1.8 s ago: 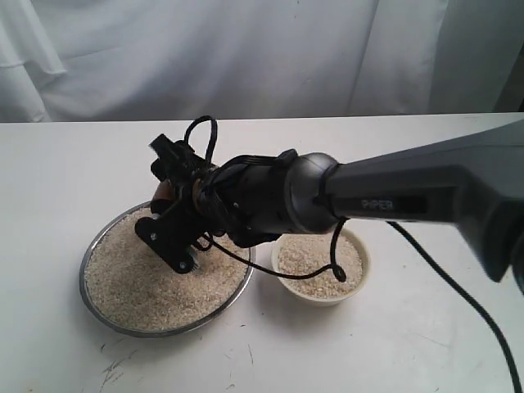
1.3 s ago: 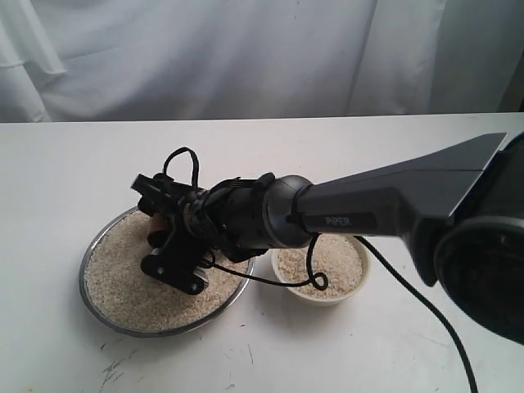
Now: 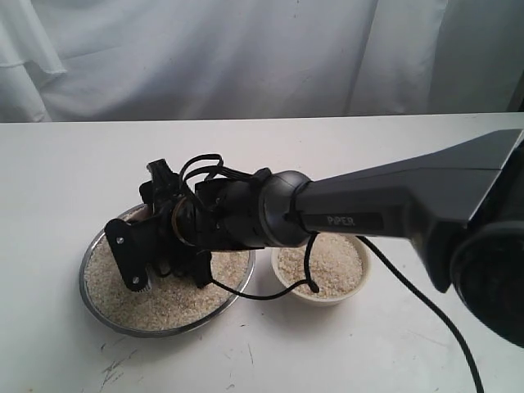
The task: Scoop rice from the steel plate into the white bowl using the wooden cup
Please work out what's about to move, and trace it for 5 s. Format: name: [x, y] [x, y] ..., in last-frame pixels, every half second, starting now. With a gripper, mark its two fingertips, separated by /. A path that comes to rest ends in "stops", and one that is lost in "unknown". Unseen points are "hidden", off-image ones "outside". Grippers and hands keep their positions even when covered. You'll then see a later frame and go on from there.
wooden cup: [159, 227] [173, 184] [236, 188] [300, 191] [316, 192] [318, 192] [320, 190] [314, 192] [331, 158] [357, 113] [358, 147]
robot's right gripper: [174, 248]/[155, 199] [192, 207]/[175, 156] [314, 179]/[291, 126] [351, 197]/[312, 156] [350, 195]/[303, 163] [351, 190]/[300, 163] [356, 182]/[299, 162] [351, 184]/[296, 161] [346, 156]/[372, 103] [331, 140]/[364, 108] [332, 165]/[366, 142]

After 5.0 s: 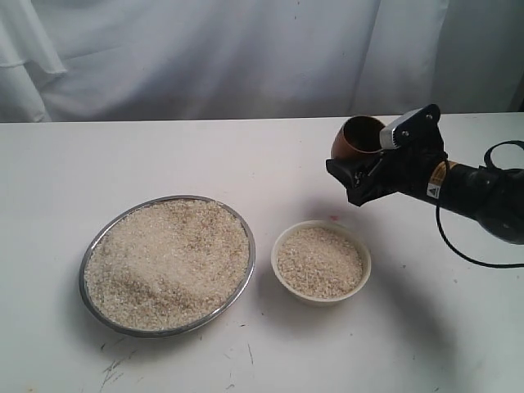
wooden cup: [358, 146] [359, 160] [349, 186] [347, 197] stops
robot's right gripper: [331, 164]/[365, 141] [334, 178]/[367, 159] [326, 213]/[355, 191] [324, 215]/[357, 189] [321, 207]/[360, 177] [319, 197]/[353, 154] [316, 213]/[336, 152] [303, 201]/[300, 128] [315, 180]/[283, 117] [316, 165]/[274, 105] [348, 70]/[378, 40]

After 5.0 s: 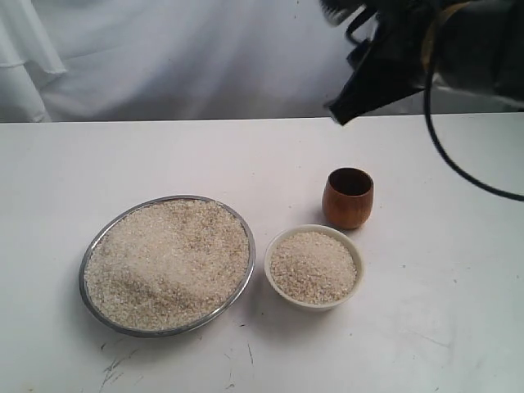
robot's right gripper: [357, 62]/[385, 38] [456, 132]/[460, 132] outside outside outside outside outside stops

